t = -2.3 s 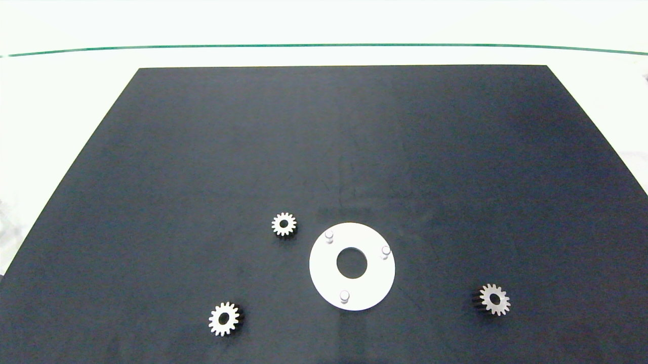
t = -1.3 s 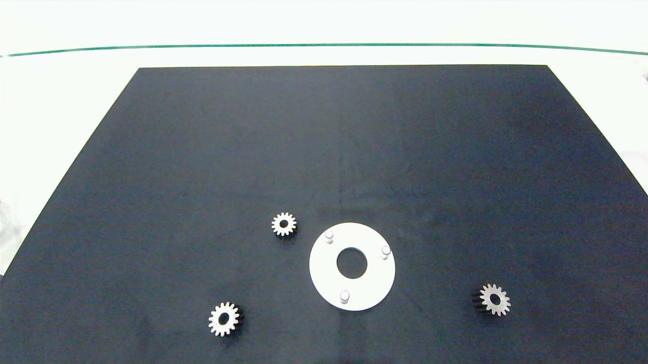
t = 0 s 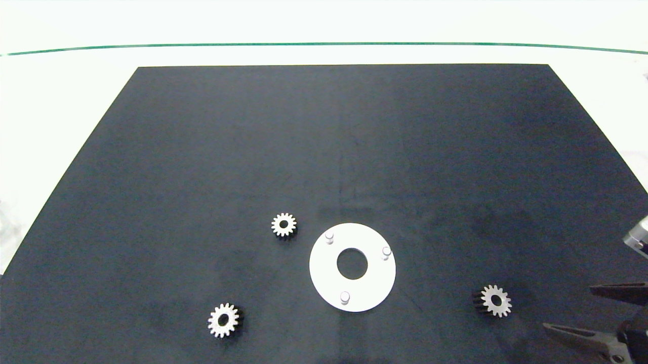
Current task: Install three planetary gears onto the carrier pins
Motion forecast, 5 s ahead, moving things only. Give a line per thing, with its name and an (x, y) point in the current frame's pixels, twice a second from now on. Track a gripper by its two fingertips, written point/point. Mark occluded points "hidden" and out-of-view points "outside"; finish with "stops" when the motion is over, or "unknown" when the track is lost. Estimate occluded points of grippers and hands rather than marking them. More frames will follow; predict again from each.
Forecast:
small metal gear: (493, 300) (493, 300) (493, 300) (493, 300) (493, 300) (493, 300) (493, 300) (495, 299) (495, 298) (494, 279) (477, 250)
robot's right gripper: (548, 323)/(594, 286) (502, 312)/(546, 279) (477, 314)/(518, 277) (470, 315)/(510, 277) (469, 311)/(502, 277) (474, 307)/(501, 277) (479, 306)/(499, 282) (481, 304)/(495, 287) (484, 300)/(492, 290) (483, 284)/(490, 276) (470, 247)/(477, 240)

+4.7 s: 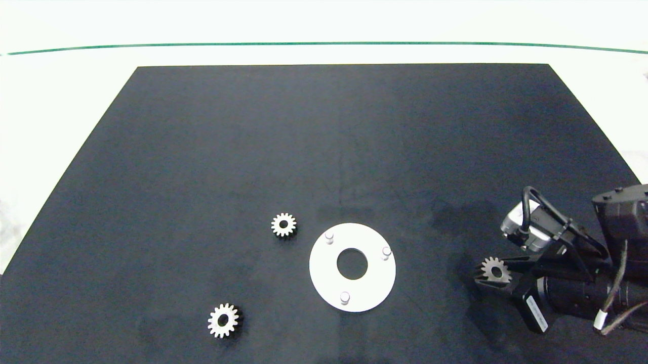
small metal gear: (494, 272) (468, 240) (432, 237) (403, 245) (390, 243) (384, 247) (385, 246) (389, 248) stops
robot's right gripper: (483, 272)/(490, 264) (458, 243)/(465, 235) (424, 239)/(431, 231) (396, 248)/(403, 239) (383, 247)/(390, 238) (378, 251)/(385, 242) (380, 251)/(387, 242) (385, 250)/(392, 241) (368, 269)/(404, 226) (374, 269)/(412, 228) (431, 254)/(480, 213)

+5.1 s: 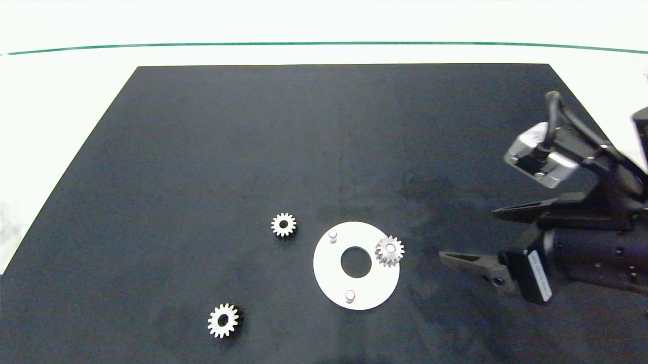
robot's left gripper: outside (40, 344)/outside (109, 341)/outside (141, 327)/outside (180, 305)/outside (194, 306)/(234, 363) (202, 300)/(242, 355) (206, 299)/(246, 353) (212, 299)/(249, 349) (214, 302)/(245, 343) (220, 307)/(244, 341)
robot's right gripper: (444, 252)/(495, 211) (550, 258)/(605, 217) (597, 259)/outside (612, 264)/outside (626, 266)/outside (631, 269)/outside (632, 274)/outside stops

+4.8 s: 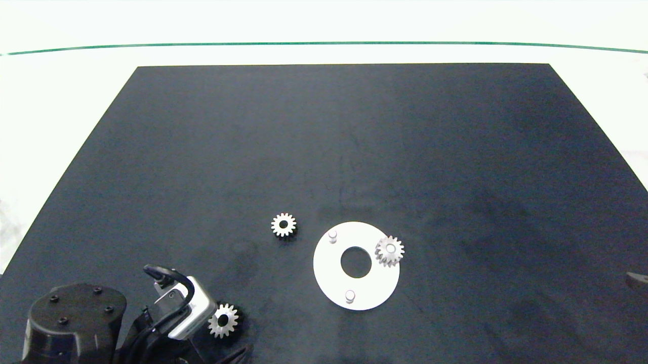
small metal gear: (225, 321) (228, 323) (232, 327) (235, 329) (245, 322) (259, 308) (268, 304) (280, 305) hidden hidden hidden
robot's left gripper: (216, 305)/(244, 342) (225, 308)/(246, 336) (231, 316)/(245, 336) (233, 320)/(242, 332) (248, 312)/(257, 325) (259, 297)/(267, 310) (262, 283)/(271, 297) (295, 297)/(304, 313) (321, 286)/(330, 301) (350, 290)/(359, 305) (366, 292)/(376, 307)
robot's right gripper: (636, 274)/outside (635, 276)/outside (638, 277)/outside (638, 277)/outside (642, 277)/outside outside outside outside outside outside outside

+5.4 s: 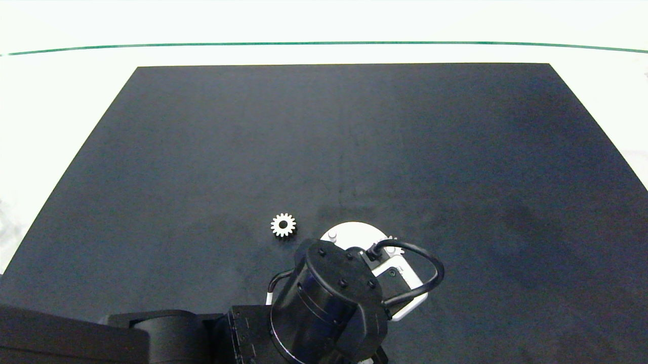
robot's left gripper: (360, 288)/(369, 302) (353, 287)/(362, 302) (348, 283)/(357, 297) (345, 282)/(354, 295) (342, 280)/(350, 294) (342, 286)/(350, 300) (344, 288)/(352, 302) (346, 287)/(354, 301) (344, 288)/(352, 302) (344, 288)/(352, 302) (330, 266)/(364, 330)

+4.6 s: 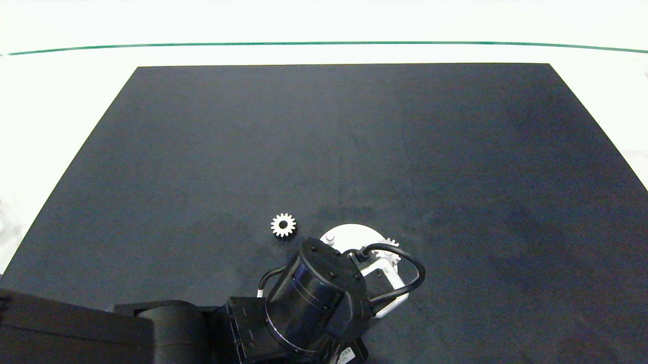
robot's left gripper: (333, 267)/(365, 325) (330, 266)/(364, 330) (312, 246)/(350, 307) (257, 213)/(308, 255) (258, 217)/(313, 246) (265, 217)/(319, 238) (253, 208)/(305, 227) (251, 210)/(302, 229) (256, 205)/(302, 224) (259, 212)/(297, 229) (263, 215)/(293, 228)

